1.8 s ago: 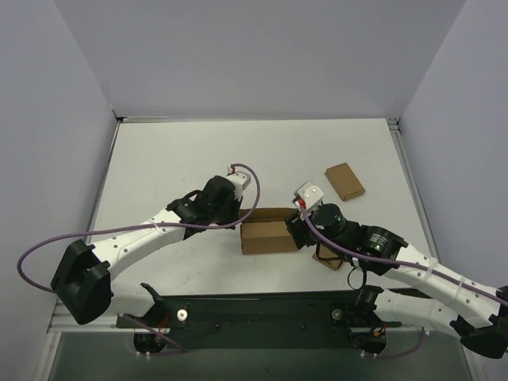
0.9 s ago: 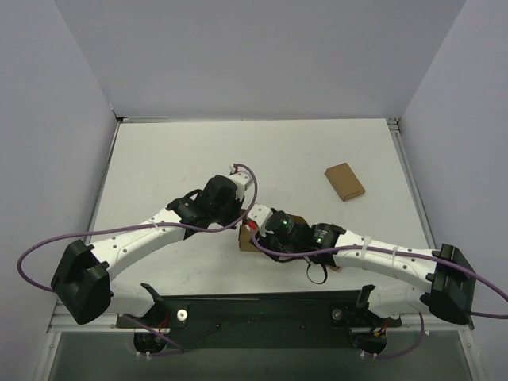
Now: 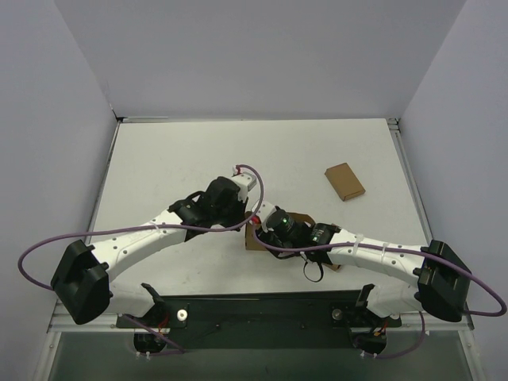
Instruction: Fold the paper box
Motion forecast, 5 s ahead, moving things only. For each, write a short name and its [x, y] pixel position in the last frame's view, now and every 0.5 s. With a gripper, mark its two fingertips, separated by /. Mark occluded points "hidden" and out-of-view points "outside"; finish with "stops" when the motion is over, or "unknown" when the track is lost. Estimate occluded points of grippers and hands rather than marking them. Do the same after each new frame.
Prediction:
large brown paper box: [278, 232] [280, 233] [281, 234] [282, 235] [282, 236] stops
robot's left gripper: [244, 221]/[244, 221] [249, 222]/[249, 222] [251, 223]/[251, 223] [252, 224]/[252, 224] [253, 226]/[253, 226] stops
robot's right gripper: [268, 241]/[279, 227] [269, 240]/[281, 227] [270, 240]/[281, 227] [270, 240]/[282, 227] [271, 239]/[282, 227] [274, 243]/[290, 227] [302, 238]/[323, 227] [313, 238]/[327, 232] [313, 237]/[320, 233] stops

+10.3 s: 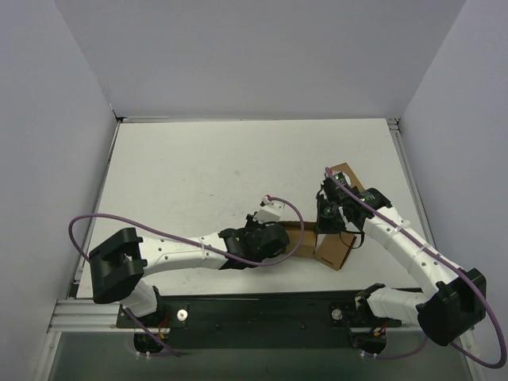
robot's right gripper: [316, 231]/[319, 231] [318, 235]/[322, 236] [317, 240]/[320, 240] [315, 240]/[319, 241] [316, 240]/[319, 240] [316, 238]/[320, 239] [318, 242]/[321, 243] [315, 246]/[319, 247] [303, 248]/[323, 251] [315, 240]/[334, 248] [311, 235]/[325, 243]

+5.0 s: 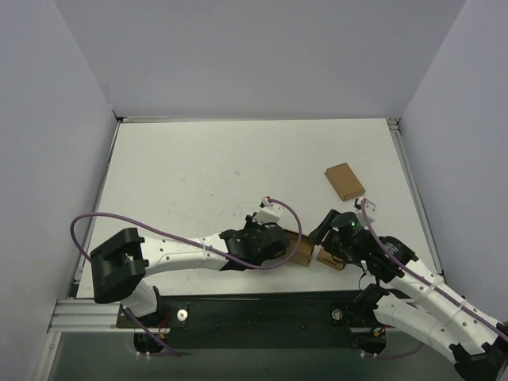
robot's left gripper: [253, 229]/[253, 229] [252, 230]/[253, 231] [238, 227]/[255, 236] [239, 233]/[258, 247] [250, 237]/[268, 254] [245, 228]/[264, 236] [245, 240]/[263, 247] [249, 237]/[265, 244] [248, 232]/[264, 237] [254, 238]/[265, 242] [257, 237]/[265, 241]

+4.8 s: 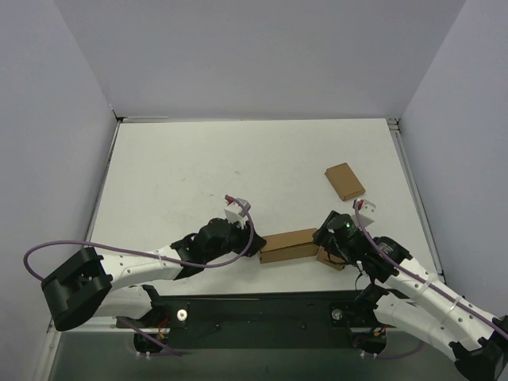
large brown paper box: [288, 246] [289, 246] [288, 246] [290, 244] [291, 247] [288, 253] [294, 256] [291, 258] [290, 257] [292, 234] [301, 221]
robot's left gripper: [257, 237]/[265, 241] [257, 237]/[264, 241] [256, 237]/[263, 241] [261, 236]/[269, 240] [259, 240]/[267, 245] [256, 250]/[264, 256] [251, 249]/[264, 261] [250, 254]/[264, 267] [255, 283]/[264, 296] [274, 257]/[284, 268] [296, 224]/[305, 234]
robot's right gripper: [315, 235]/[329, 242] [320, 237]/[330, 242] [319, 241]/[326, 245] [320, 238]/[329, 243] [304, 241]/[320, 250] [299, 248]/[307, 254] [308, 254]/[315, 261] [321, 272]/[331, 280] [307, 265]/[319, 272] [304, 243]/[318, 252] [311, 217]/[328, 229]

